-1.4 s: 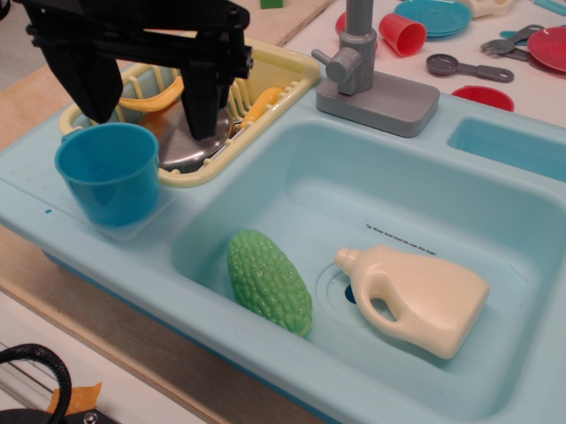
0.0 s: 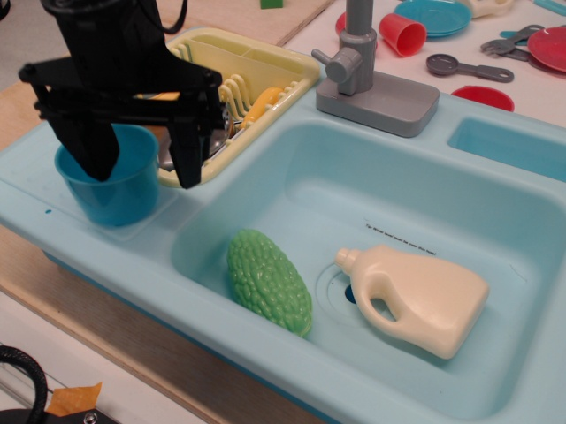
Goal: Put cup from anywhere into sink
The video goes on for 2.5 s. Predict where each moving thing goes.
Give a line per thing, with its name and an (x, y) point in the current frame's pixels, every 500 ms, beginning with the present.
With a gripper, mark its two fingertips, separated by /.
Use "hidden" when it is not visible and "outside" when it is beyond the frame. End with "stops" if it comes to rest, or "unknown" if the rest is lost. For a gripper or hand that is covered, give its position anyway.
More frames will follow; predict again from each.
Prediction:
blue plastic cup: (110, 173) (127, 161) (144, 150) (191, 140) (258, 132) (312, 126)
black robot gripper: (102, 179)/(190, 186) (134, 168)/(195, 177) (167, 156)/(200, 168) (216, 148)/(239, 160) (278, 143)/(301, 152) (327, 138)/(350, 146)

